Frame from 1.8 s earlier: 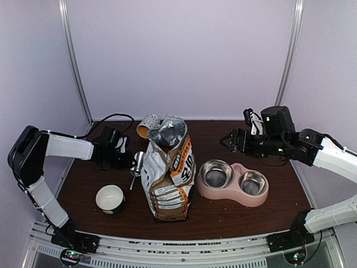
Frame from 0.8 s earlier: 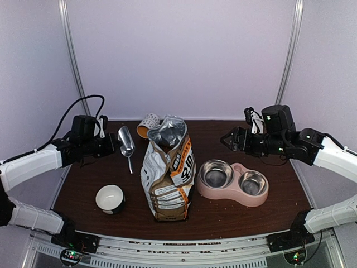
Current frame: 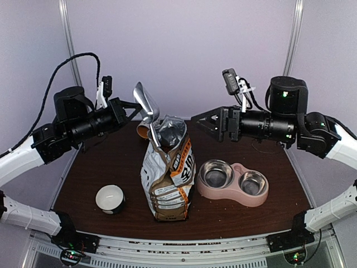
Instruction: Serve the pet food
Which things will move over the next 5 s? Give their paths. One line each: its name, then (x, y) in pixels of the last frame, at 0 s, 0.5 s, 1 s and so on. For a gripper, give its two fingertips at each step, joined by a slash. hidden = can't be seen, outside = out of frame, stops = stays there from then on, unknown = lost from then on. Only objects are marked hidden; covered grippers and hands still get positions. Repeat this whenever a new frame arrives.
metal scoop: (147, 109) (161, 101) (160, 99) (175, 98) (201, 109) (198, 138) (189, 157) (187, 164) stops
robot's left gripper: (140, 105)/(140, 105) (154, 100)/(154, 100) (153, 98)/(153, 98) (131, 98)/(142, 92) (131, 102)/(144, 104) (155, 121)/(160, 133) (168, 134)/(169, 141) (169, 136)/(170, 144) (169, 141)/(169, 145) (170, 145)/(170, 146) (168, 147)/(168, 147)
robot's right gripper: (191, 119)/(205, 116) (164, 140)/(176, 133) (163, 133)/(165, 132) (177, 124)/(179, 123) (207, 145)/(208, 145) (215, 178)/(214, 178) (208, 193)/(208, 193) (208, 196)/(208, 196) (209, 197)/(209, 196) (208, 197)/(208, 196) (211, 188)/(210, 185)

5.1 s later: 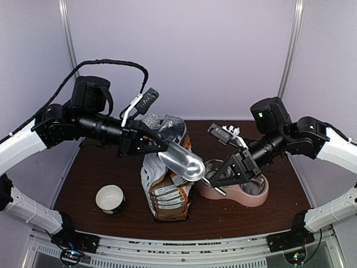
metal scoop: (186, 164) (181, 131) (183, 118) (185, 124) (184, 124) (184, 124) (190, 125) (202, 127) (214, 128) (215, 130) (216, 132)
robot's left gripper: (168, 146)/(168, 146) (158, 122)/(158, 122) (158, 112)/(158, 112) (161, 120)/(161, 119) (161, 119)/(161, 119) (161, 120)/(161, 120) (150, 118)/(158, 115) (142, 136)/(157, 137) (149, 141)/(157, 142) (143, 142)/(152, 142) (151, 145)/(165, 146)
robot's right gripper: (211, 185)/(211, 182) (221, 136)/(224, 138) (224, 114)/(226, 119) (213, 118)/(214, 122) (201, 130)/(204, 130) (203, 127)/(203, 127) (209, 125)/(210, 125) (223, 124)/(224, 124) (229, 132)/(230, 131) (231, 136)/(231, 136) (230, 137)/(231, 137)

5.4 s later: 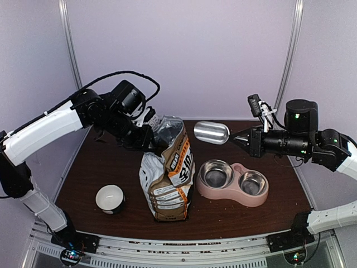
metal scoop: (216, 133) (218, 132) (217, 129) (210, 123) (200, 142) (199, 151) (186, 161) (181, 166) (178, 171) (179, 167) (184, 154)
brown and white pet food bag: (168, 170) (167, 170) (163, 170) (164, 172) (172, 178) (177, 181) (175, 182) (174, 182) (172, 183) (169, 183) (168, 181)
robot's left gripper: (150, 149)/(157, 150) (152, 147)/(152, 147) (143, 141)/(143, 141) (152, 144)/(152, 144) (167, 148)/(167, 148) (178, 148)/(178, 148) (173, 147)/(173, 147) (169, 145)/(169, 145) (167, 146)/(167, 146) (164, 146)/(164, 146) (157, 145)/(158, 145)
robot's right gripper: (230, 137)/(231, 137) (232, 135)/(233, 135) (233, 132)/(233, 132) (229, 124)/(229, 124) (216, 141)/(217, 140) (209, 152)/(210, 152) (193, 161)/(194, 160) (188, 166)/(189, 165) (183, 174)/(184, 173) (186, 173)/(186, 172) (203, 151)/(204, 152)

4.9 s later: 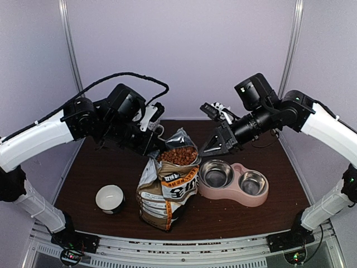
metal scoop: (184, 155) (187, 151) (191, 147) (193, 140) (194, 133) (201, 126) (220, 120) (229, 131) (230, 152) (231, 166) (233, 175)
robot's left gripper: (158, 145)/(158, 145) (157, 143)/(157, 144) (156, 141)/(157, 141) (155, 139)/(155, 139) (155, 139)/(155, 139) (154, 138)/(155, 139) (153, 137)/(154, 138) stops
robot's right gripper: (200, 155)/(200, 155) (206, 148)/(207, 148) (210, 149)/(210, 150) (213, 145)/(213, 146) (214, 136)/(214, 137) (218, 130)/(218, 131) (237, 121)/(237, 122) (242, 139)/(242, 140) (242, 158)/(242, 159) (242, 171)/(242, 172) (243, 179)/(244, 179)

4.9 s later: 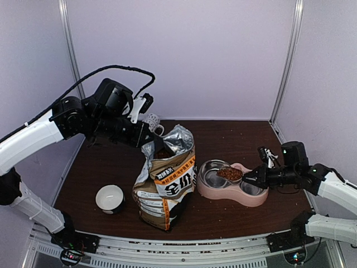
metal scoop: (233, 175) (233, 174) (234, 173) (235, 171) (237, 170) (239, 169) (241, 167) (246, 150) (236, 123) (217, 134) (205, 151)
brown and white pet food bag: (166, 179) (166, 179) (166, 179) (165, 179) (165, 179) (165, 179) (165, 179) (165, 179) (167, 179) (169, 180) (174, 182)
robot's left gripper: (152, 136)/(152, 136) (152, 136)/(153, 136) (152, 136)/(153, 136) (151, 136)/(151, 136) (151, 136)/(151, 136) (151, 135)/(152, 136) (151, 136)/(152, 136) (152, 136)/(152, 136) (154, 137)/(155, 137) (164, 139)/(164, 139) (172, 141)/(172, 141)
robot's right gripper: (243, 179)/(243, 179) (244, 179)/(244, 179) (243, 177)/(244, 177) (244, 174)/(245, 175) (245, 171)/(246, 171) (245, 170)/(246, 169) (247, 169)/(248, 169) (255, 158)/(256, 158) (254, 126)/(255, 126) (235, 133)/(236, 132) (221, 151)/(222, 150)

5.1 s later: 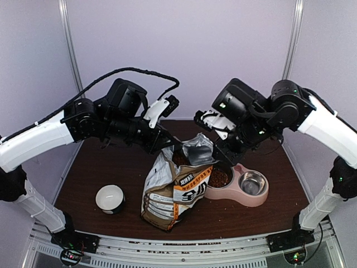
metal scoop: (203, 154) (187, 171) (181, 173) (179, 174) (182, 170) (190, 161) (198, 154) (203, 148) (201, 152) (199, 153) (204, 147)
robot's left gripper: (175, 141)/(175, 141) (175, 141)/(175, 141) (171, 140)/(171, 140) (171, 139)/(171, 139) (169, 138)/(169, 138) (165, 137)/(165, 137) (163, 137)/(163, 137) stops
robot's right gripper: (215, 155)/(217, 153) (198, 168)/(199, 166) (190, 172)/(191, 171) (186, 177)/(187, 176) (191, 174)/(192, 173) (205, 163)/(206, 162) (217, 154)/(217, 154) (221, 147)/(222, 148) (219, 154)/(220, 154) (216, 156)/(217, 156) (221, 153)/(221, 152)

